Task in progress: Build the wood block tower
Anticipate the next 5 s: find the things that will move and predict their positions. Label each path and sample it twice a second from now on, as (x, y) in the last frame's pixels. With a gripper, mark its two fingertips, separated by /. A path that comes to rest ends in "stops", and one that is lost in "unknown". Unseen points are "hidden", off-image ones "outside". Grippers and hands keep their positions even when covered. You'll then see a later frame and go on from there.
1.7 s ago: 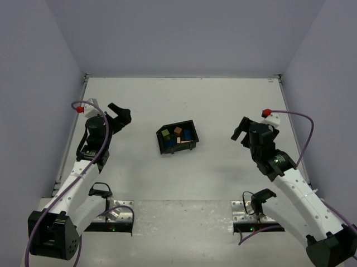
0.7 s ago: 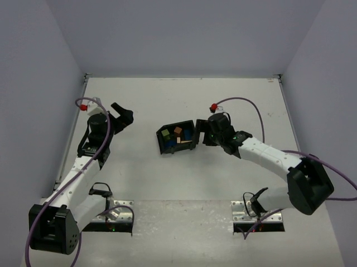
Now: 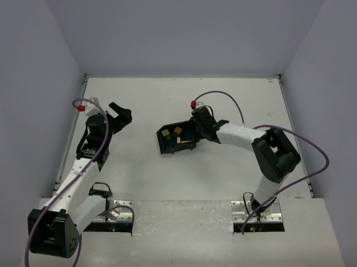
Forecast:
black plastic bin: (177, 137) (194, 126) (211, 115) (218, 111) (213, 114) (208, 116) (212, 117) (223, 117) (226, 117) (198, 115) (197, 108)
long natural wood block: (186, 142) hidden hidden hidden hidden (181, 144) (174, 148) (172, 151) stops
long blue block: (187, 135) hidden hidden hidden hidden hidden hidden hidden hidden (193, 123) hidden
green arch block: (166, 134) hidden hidden hidden hidden hidden (195, 136) stops
brown block: (178, 131) hidden hidden hidden hidden hidden (178, 137) (176, 140) stops
small blue block: (170, 144) hidden hidden hidden hidden (194, 146) (194, 146) (194, 146) (194, 146) (194, 146) (196, 149)
small natural wood block: (178, 140) hidden hidden hidden hidden hidden hidden hidden (197, 127) stops
robot's right gripper: (193, 135)/(195, 135) (205, 122)/(205, 122) (223, 106)/(223, 106) (223, 107)/(223, 107) (220, 112)/(220, 111) (212, 111)/(213, 111) (215, 114)/(216, 114) (230, 112)/(230, 112) (239, 125)/(239, 125) (216, 115)/(217, 115) (204, 111)/(204, 111)

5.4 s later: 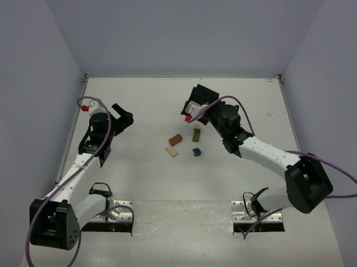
black plastic bin: (200, 101) (199, 102) (202, 98) (219, 86) (242, 93) (250, 95) stops
robot's left gripper: (115, 123)/(130, 114) (113, 122)/(129, 113) (113, 123)/(129, 114) (113, 123)/(129, 114) (117, 124)/(132, 116) (118, 124)/(134, 116) (121, 123)/(136, 115) (127, 125)/(142, 118) (130, 125)/(145, 118) stops
robot's right gripper: (207, 97)/(207, 96) (200, 99)/(200, 99) (205, 93)/(205, 92) (235, 80)/(236, 80) (259, 97)/(260, 97) (259, 100)/(266, 107) (241, 82)/(259, 89) (192, 145)/(209, 139) (177, 155)/(191, 144) (166, 154)/(175, 145) (168, 155)/(170, 152)

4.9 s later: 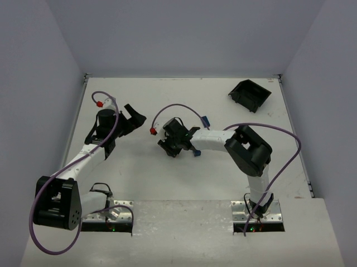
long natural wood block: (171, 151) (170, 167) stops
long blue block: (205, 121) (205, 121) (205, 121) (205, 121) (205, 121) (205, 121) (205, 121) (205, 120) (183, 141) (188, 164) (188, 170)
robot's right gripper: (168, 154)/(171, 150) (169, 171)/(170, 167) (170, 173)/(170, 168) (169, 176)/(170, 165) (164, 156)/(172, 138) (203, 118)/(220, 116) (201, 121)/(215, 119) (204, 122)/(207, 121) (182, 136)/(184, 132) (195, 174)/(195, 170) (190, 174)/(190, 170)

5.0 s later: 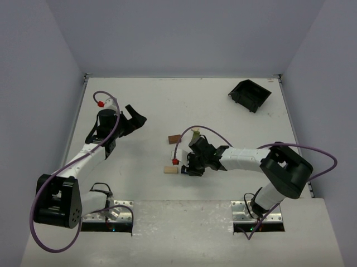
robot's left gripper: (131, 125)/(146, 119) (131, 125)/(146, 119) (131, 125)/(146, 119) (131, 125)/(146, 119) (132, 125)/(146, 119) (133, 124)/(147, 119) (133, 125)/(147, 119) (133, 125)/(147, 119) (134, 125)/(149, 120) (143, 125)/(158, 121) (142, 125)/(157, 122)
robot's right gripper: (189, 174)/(190, 170) (186, 174)/(186, 170) (186, 175)/(186, 170) (185, 178)/(186, 166) (190, 184)/(193, 166) (195, 176)/(201, 160) (190, 171)/(198, 154) (193, 168)/(202, 152) (197, 140)/(215, 131) (196, 131)/(215, 128) (192, 136)/(207, 134)

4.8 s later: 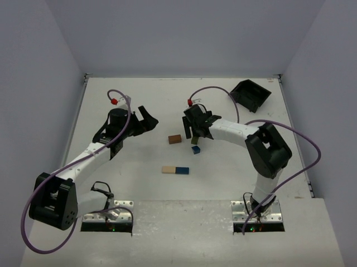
green arch block: (195, 137) (195, 137) (195, 137) (194, 135) (191, 133) (191, 133) (192, 134) (193, 134) (194, 134) (198, 130) (203, 97)
robot's left gripper: (142, 125)/(158, 122) (142, 125)/(157, 122) (142, 125)/(157, 122) (142, 124)/(157, 121) (165, 129)/(172, 137) (176, 130)/(177, 145) (189, 132)/(188, 143) (194, 134)/(193, 145) (195, 136)/(194, 140) (198, 130)/(198, 133) (200, 95)/(203, 99)
robot's right gripper: (191, 132)/(207, 130) (192, 135)/(204, 135) (195, 133)/(201, 134) (195, 132)/(199, 132) (185, 125)/(189, 123) (189, 126)/(190, 123) (190, 128)/(191, 126) (191, 127)/(192, 125) (193, 129)/(193, 127) (192, 132)/(197, 123) (213, 128)/(225, 124)

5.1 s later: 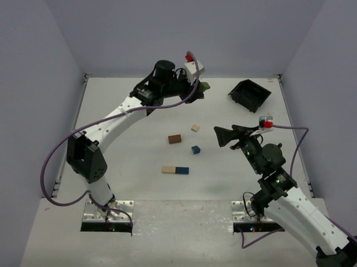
green arch block: (203, 88) (185, 125) (180, 144) (175, 163) hidden hidden hidden hidden hidden hidden hidden
robot's left gripper: (201, 89)/(203, 93) (182, 124)/(182, 128) (182, 149)/(181, 154) (173, 161)/(172, 166) (175, 163)/(175, 167) (175, 165)/(175, 169) stops
robot's right gripper: (216, 126)/(230, 126) (225, 138)/(244, 141) (234, 142)/(254, 147) (241, 142)/(261, 148) (245, 140)/(265, 148) (247, 140)/(267, 148) stops

